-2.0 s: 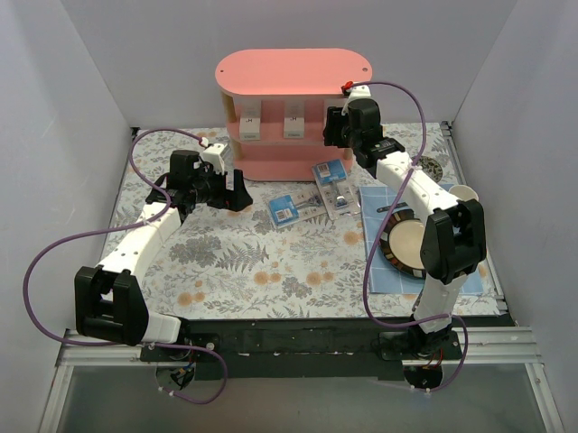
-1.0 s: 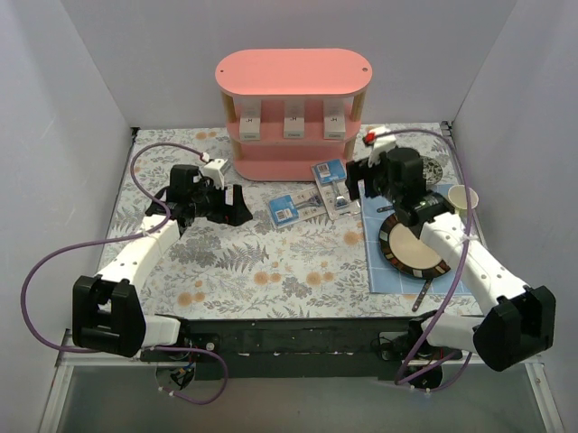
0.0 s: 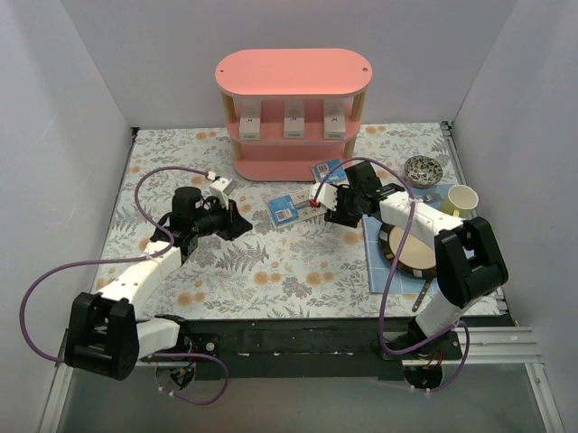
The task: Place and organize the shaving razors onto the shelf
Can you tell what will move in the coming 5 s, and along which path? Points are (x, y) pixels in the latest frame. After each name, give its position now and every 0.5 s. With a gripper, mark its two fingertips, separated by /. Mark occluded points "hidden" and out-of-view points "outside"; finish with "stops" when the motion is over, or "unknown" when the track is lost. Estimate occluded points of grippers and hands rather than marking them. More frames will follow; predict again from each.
blue razor blister pack: (336, 189) (335, 189) (334, 188) (334, 187) (334, 185) (330, 181) (328, 178) (330, 180) (330, 180) (329, 180) (329, 175)
robot's right gripper: (340, 221)/(342, 204) (335, 207)/(352, 195) (331, 206)/(347, 199) (331, 204)/(349, 198) (333, 206)/(350, 200) (329, 197)/(343, 194) (321, 189)/(338, 188) (324, 195)/(342, 193) (334, 209)/(334, 209) (331, 210)/(331, 210) (331, 202)/(331, 202)

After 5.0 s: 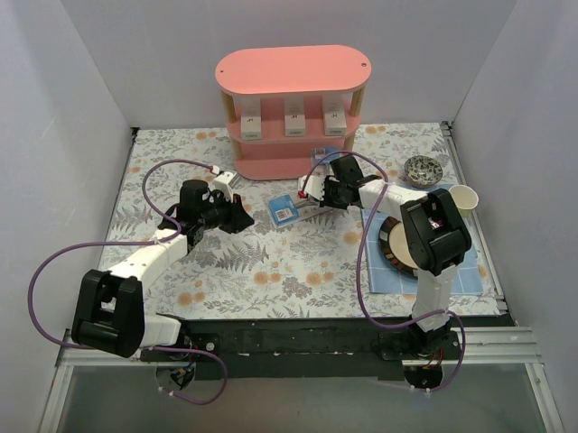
blue razor blister pack: (329, 174) (328, 166) (325, 158) stops
blue razor blister pack: (297, 207) (297, 207) (297, 207) (297, 207) (297, 207) (297, 207) (297, 207) (297, 207) (299, 210) (289, 214) (268, 226)
robot's left gripper: (252, 220)/(254, 221) (252, 219)/(255, 220) (252, 220)/(255, 221) (252, 220)/(255, 221) (252, 221)/(255, 222) (252, 222)/(256, 224) (244, 220)/(263, 226) (242, 219)/(261, 227) (231, 218)/(252, 225) (226, 221)/(248, 225) (245, 248)/(261, 239)
robot's right gripper: (331, 200)/(331, 200) (330, 191)/(330, 191) (328, 180)/(328, 180) (330, 189)/(330, 189) (329, 187)/(329, 187) (329, 179)/(329, 179) (329, 195)/(328, 185) (307, 208)/(305, 195) (299, 211)/(297, 205) (286, 210)/(286, 210) (269, 221)/(269, 221)

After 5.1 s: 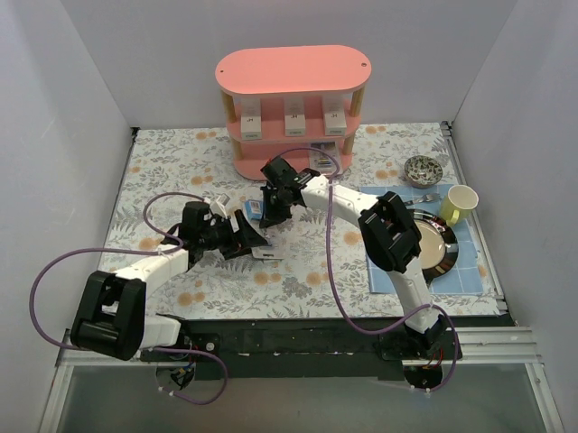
blue razor blister pack: (263, 229) (266, 226) (271, 226) (268, 208) (266, 189) (263, 173) (261, 165) (258, 161) (258, 161) (259, 162) (266, 156)
robot's left gripper: (252, 250)/(266, 241) (262, 255)/(267, 251) (266, 252)/(267, 252) (265, 226)/(265, 226) (254, 208)/(254, 208) (254, 196)/(254, 196) (248, 186)/(249, 185) (247, 181)/(247, 180) (247, 178)/(248, 176) (250, 186)/(250, 185) (257, 175)/(257, 175)
robot's right gripper: (265, 225)/(265, 225) (267, 223)/(267, 223) (271, 220)/(279, 219) (308, 210)/(315, 204) (322, 213)/(329, 205) stops

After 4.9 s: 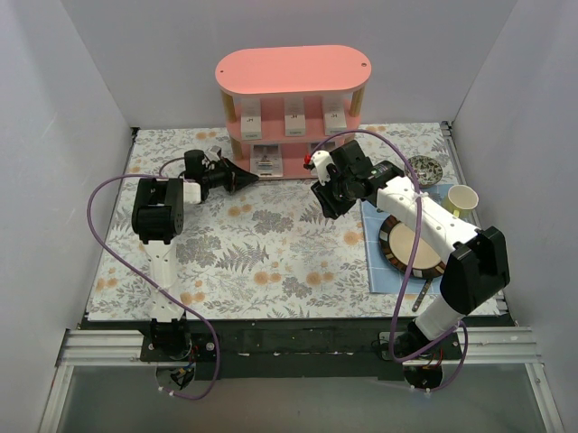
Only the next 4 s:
robot's left gripper: (258, 178)/(258, 177) (256, 174)/(256, 173) (253, 180)/(253, 179) (252, 189)/(254, 178) (227, 194)/(233, 184) (183, 220)/(210, 211) (159, 237)/(192, 243) (136, 271)/(171, 287) (149, 239)/(186, 250)
robot's right gripper: (325, 214)/(331, 208) (323, 212)/(330, 205) (323, 212)/(330, 205) (322, 211)/(329, 204) (317, 210)/(327, 199) (323, 229)/(337, 209) (318, 242)/(332, 221) (283, 274)/(290, 247) (304, 254)/(314, 224)

